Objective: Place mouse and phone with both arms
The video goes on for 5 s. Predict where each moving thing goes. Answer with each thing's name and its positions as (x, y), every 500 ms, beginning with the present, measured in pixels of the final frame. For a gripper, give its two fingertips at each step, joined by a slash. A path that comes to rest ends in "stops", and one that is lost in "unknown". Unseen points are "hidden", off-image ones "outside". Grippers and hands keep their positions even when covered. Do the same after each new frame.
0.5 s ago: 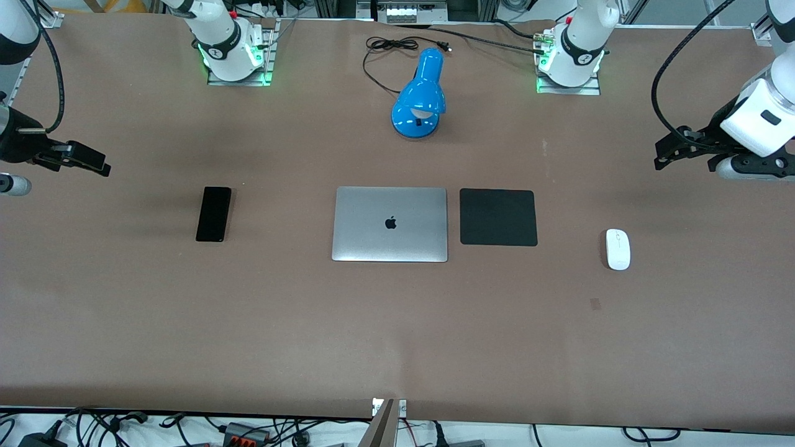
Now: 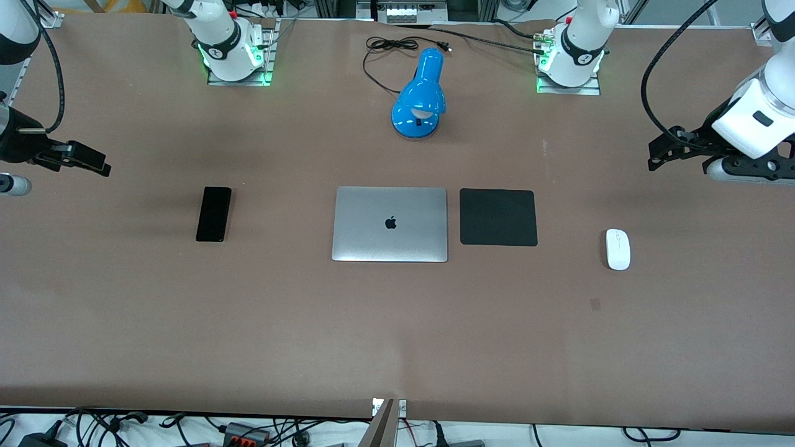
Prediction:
black smartphone: (214, 214) (214, 214) (214, 214) (214, 214) (214, 214) (214, 214) (214, 214) (219, 215) (236, 217) (265, 219) (282, 219)
robot's left gripper: (651, 167)/(701, 170) (651, 167)/(700, 170) (649, 166)/(699, 169) (645, 163)/(695, 166) (637, 157)/(686, 160) (615, 204)/(657, 205) (621, 258)/(656, 256) (609, 257)/(643, 261) (600, 249)/(632, 253) stops
robot's right gripper: (63, 167)/(107, 172) (77, 177)/(119, 181) (156, 223)/(191, 226) (188, 224)/(219, 228) (194, 218)/(224, 222) (195, 217)/(225, 221) (198, 217)/(227, 221) (202, 218)/(226, 221) (220, 223)/(244, 224) (266, 221)/(289, 225) (281, 223)/(304, 224)

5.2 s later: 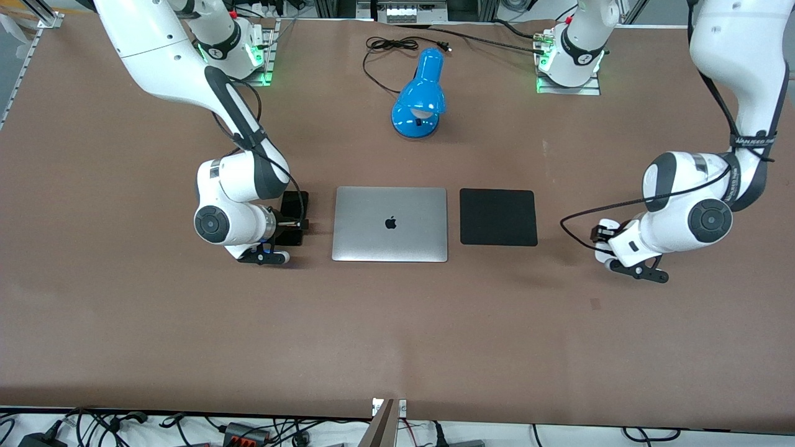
white computer mouse: (607, 241) hidden hidden hidden hidden (502, 219) stops
robot's left gripper: (595, 240)/(618, 245) (526, 224)/(549, 228) (494, 220)/(515, 220) (488, 219)/(508, 218) (487, 222)/(519, 220) (544, 231)/(583, 228) (654, 234)/(707, 239) (663, 228)/(714, 234) (650, 189)/(701, 195) (650, 180)/(701, 186) (650, 180)/(701, 186)
robot's right gripper: (280, 223)/(304, 224) (280, 225)/(304, 224) (279, 226)/(305, 226) (253, 229)/(284, 229) (148, 180)/(188, 181) (122, 182)/(163, 187) (86, 167)/(130, 175) (75, 171)/(120, 178) (76, 169)/(122, 174) (80, 163)/(125, 168) (80, 171)/(125, 176)

